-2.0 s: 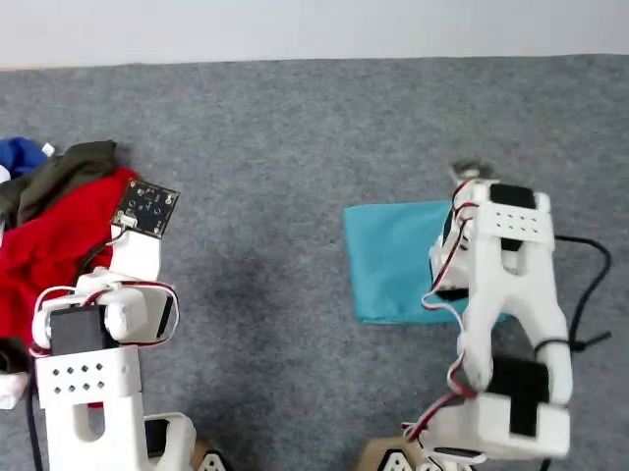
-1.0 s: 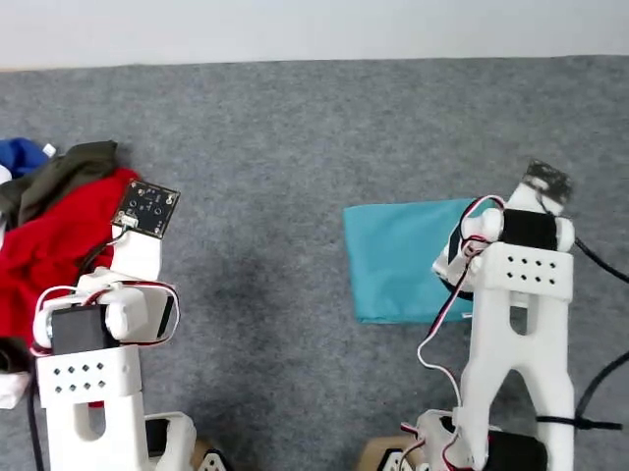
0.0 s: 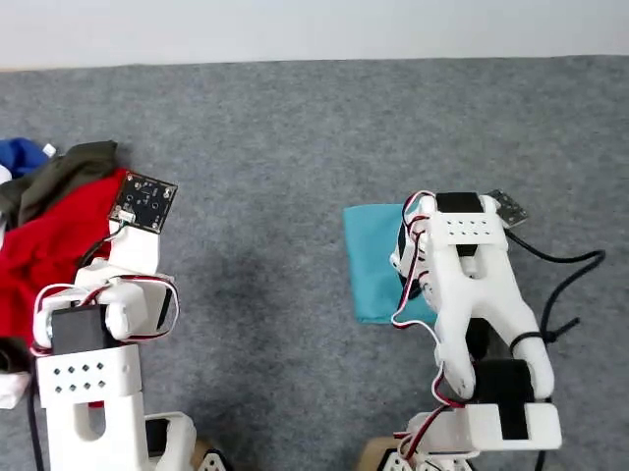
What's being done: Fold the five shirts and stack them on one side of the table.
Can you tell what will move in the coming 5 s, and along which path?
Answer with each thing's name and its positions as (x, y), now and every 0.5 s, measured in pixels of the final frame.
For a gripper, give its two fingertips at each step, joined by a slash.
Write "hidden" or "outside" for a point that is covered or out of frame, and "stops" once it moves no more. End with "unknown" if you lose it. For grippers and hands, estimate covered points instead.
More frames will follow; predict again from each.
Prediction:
folded teal shirt: (425, 261) (425, 261) (425, 261) (425, 261) (426, 259) (452, 243) (512, 249) (575, 253) (609, 262) (615, 270) (619, 278)
right gripper: (411, 296)/(474, 348) (403, 287)/(468, 336) (396, 289)/(454, 319) (409, 293)/(440, 312) (426, 298)/(435, 305) (482, 261)/(491, 265) (549, 269)/(559, 271) (610, 277)/(621, 278) outside outside outside

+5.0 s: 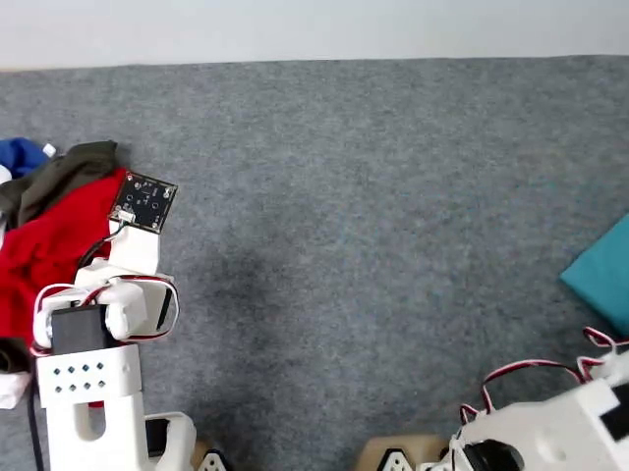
red shirt: (77, 282) (77, 282) (77, 282) (77, 282) (77, 282) (77, 282) (77, 282) (102, 277) (134, 272) (165, 267) (181, 280)
left gripper: (125, 259)/(138, 262) (123, 257)/(135, 260) (115, 252)/(129, 254) (88, 235)/(105, 236) (64, 221)/(87, 222) (49, 221)/(91, 226) (59, 226)/(101, 236) (95, 214)/(128, 222) (137, 196)/(158, 202) (179, 179)/(189, 183) (156, 161)/(185, 164)
right gripper: outside outside (597, 280)/(616, 284) (574, 296)/(592, 301) (554, 311)/(571, 316) (546, 319)/(563, 324) (546, 319)/(563, 324) (546, 319)/(563, 324) (546, 319)/(563, 324) (546, 319)/(563, 324) (512, 311)/(530, 312)

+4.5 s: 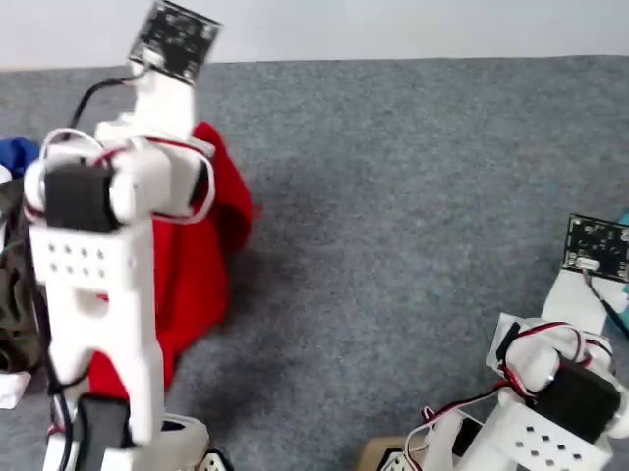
red shirt: (165, 267) (181, 280) (198, 294) (204, 299) (204, 299) (204, 299) (204, 299) (204, 299) (212, 297) (221, 295) (228, 294)
left gripper: (179, 179)/(189, 183) (156, 161)/(185, 164) (132, 144)/(182, 145) (57, 155)/(116, 147) outside outside outside outside outside outside outside
right gripper: (546, 319)/(563, 324) (512, 311)/(530, 312) (478, 303)/(497, 300) (399, 282)/(420, 275) (317, 229)/(341, 220) (268, 223)/(289, 214) (240, 247)/(256, 240) (212, 271)/(222, 267) (273, 255)/(282, 251) (333, 239)/(343, 235) (377, 222)/(391, 217)

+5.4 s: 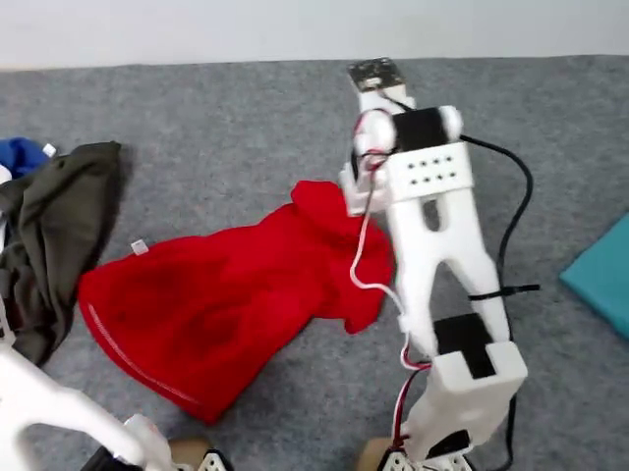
red shirt: (230, 295) (230, 295) (230, 295) (230, 295) (231, 295) (236, 294) (246, 295) stops
left gripper: outside outside outside outside outside outside (100, 277)/(149, 287) (106, 280)/(154, 289) (114, 283)/(160, 291) (120, 286)/(164, 292) (120, 282)/(163, 287)
right gripper: (358, 201)/(388, 196) (300, 231)/(334, 230) (311, 262)/(346, 260) (328, 260)/(348, 259) (355, 247)/(366, 246) (393, 246)/(409, 243) (430, 286)/(457, 278) (427, 300)/(462, 288) (414, 306)/(455, 291) (404, 300)/(450, 284) (409, 309)/(442, 300)

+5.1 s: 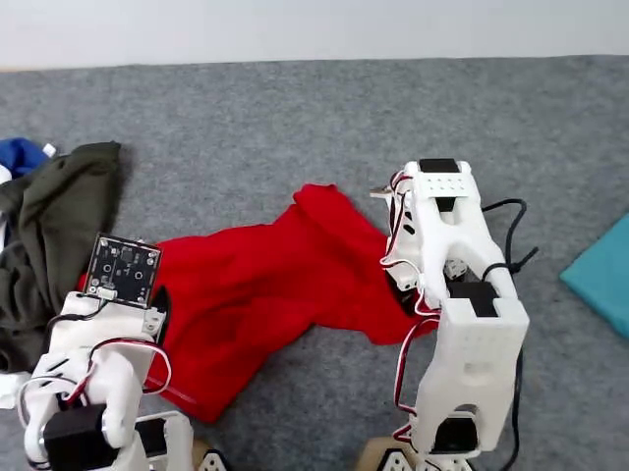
left gripper: (120, 282)/(163, 287) (120, 276)/(163, 281) (120, 276)/(164, 281) (120, 276)/(164, 281) (120, 276)/(164, 281) (121, 277)/(166, 283) (145, 286)/(183, 303) (173, 297)/(204, 326) (195, 315)/(218, 352) (204, 342)/(219, 382) (211, 366)/(219, 389)
right gripper: (411, 314)/(440, 306) (413, 318)/(429, 313) (414, 301)/(441, 292) (430, 301)/(470, 290) (424, 315)/(455, 305) (421, 319)/(435, 314) (432, 300)/(443, 296) (447, 277)/(457, 272) (456, 263)/(466, 258) stops

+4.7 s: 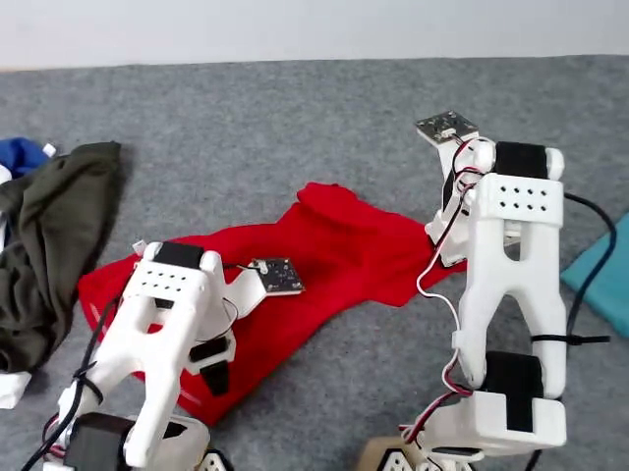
red shirt: (255, 287) (255, 287) (272, 263) (290, 239) (299, 268) (307, 296) (316, 312) (325, 275) (334, 238) (316, 229) (311, 245)
left gripper: (208, 353)/(220, 394) (213, 375)/(218, 386) (184, 288)/(193, 296) (155, 201)/(167, 206) (101, 233)/(112, 236) (46, 264)/(58, 266) (6, 278)/(18, 279) (25, 220)/(37, 229) (43, 163)/(57, 179) (115, 151)/(125, 163) (152, 157)/(161, 165)
right gripper: (456, 263)/(466, 258) (456, 263)/(466, 258) (475, 240)/(485, 236) (494, 218)/(505, 215) (539, 217)/(549, 217) (584, 216)/(593, 220) (618, 203)/(627, 209) (613, 140)/(625, 145) (608, 76)/(622, 81) (510, 84)/(520, 83) (454, 126)/(464, 122)

